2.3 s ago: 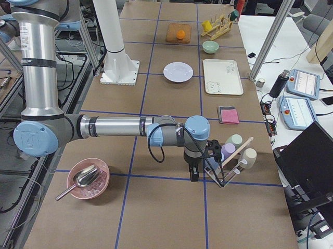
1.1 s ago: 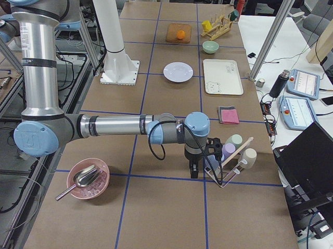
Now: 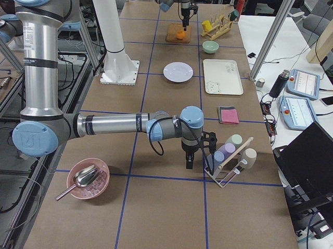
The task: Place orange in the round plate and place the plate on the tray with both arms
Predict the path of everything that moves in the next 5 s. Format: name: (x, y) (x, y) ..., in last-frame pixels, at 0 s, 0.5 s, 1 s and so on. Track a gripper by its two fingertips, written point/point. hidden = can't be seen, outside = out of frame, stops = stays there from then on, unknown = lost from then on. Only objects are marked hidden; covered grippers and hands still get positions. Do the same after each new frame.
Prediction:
orange: (181, 35) (181, 35) (181, 35) (181, 35) (183, 38) (184, 46) (182, 60) (182, 71) stops
robot's left gripper: (188, 27)/(185, 32) (184, 33)/(181, 38) (183, 34)/(180, 39) (182, 35)/(179, 39) (182, 35)/(180, 39) (186, 47)/(185, 52) (184, 65)/(184, 71) (182, 66)/(181, 73) (195, 40)/(192, 47) (204, 10)/(200, 15) outside/(195, 3)
robot's right gripper: (190, 150)/(189, 167) (190, 150)/(189, 167) (190, 150)/(189, 167) (190, 150)/(189, 166) (191, 149)/(190, 165) (194, 142)/(193, 158) (196, 133)/(194, 148) (196, 121)/(194, 136) (194, 98)/(190, 112) (191, 83)/(185, 96) (180, 72)/(173, 83)

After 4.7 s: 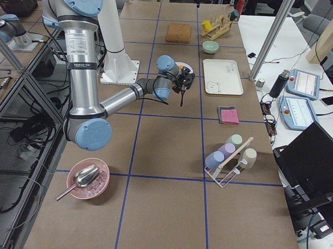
orange: (182, 71) (182, 71) (182, 71) (182, 71) (184, 70) (187, 69) (199, 70) (212, 72) (225, 73) hidden hidden
white round plate: (178, 72) (178, 72) (178, 72) (178, 72) (180, 71) (182, 69) (194, 70) (207, 72) (220, 73) (222, 75) (221, 76)
robot's left gripper: (202, 4)/(198, 9) outside/(194, 3) outside/(190, 3) outside/(190, 3) outside/(190, 3) outside/(190, 2) outside/(190, 2) outside/(190, 2) outside/(189, 1) stops
robot's right gripper: (189, 78)/(182, 90) (176, 70)/(169, 81) (173, 69)/(166, 79) (174, 72)/(167, 82) (178, 73)/(172, 81) (178, 76)/(176, 77) (185, 71)/(185, 72) (203, 71)/(203, 71) (218, 74)/(217, 74) (221, 72)/(217, 78) (225, 80)/(219, 92)

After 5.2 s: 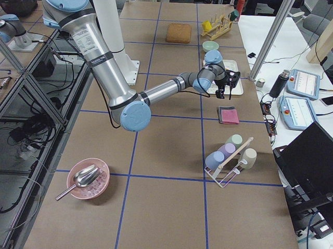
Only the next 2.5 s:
robot's right gripper: (228, 86)/(223, 98) (227, 119)/(226, 133) (208, 156)/(212, 173) (195, 170)/(198, 190) stops

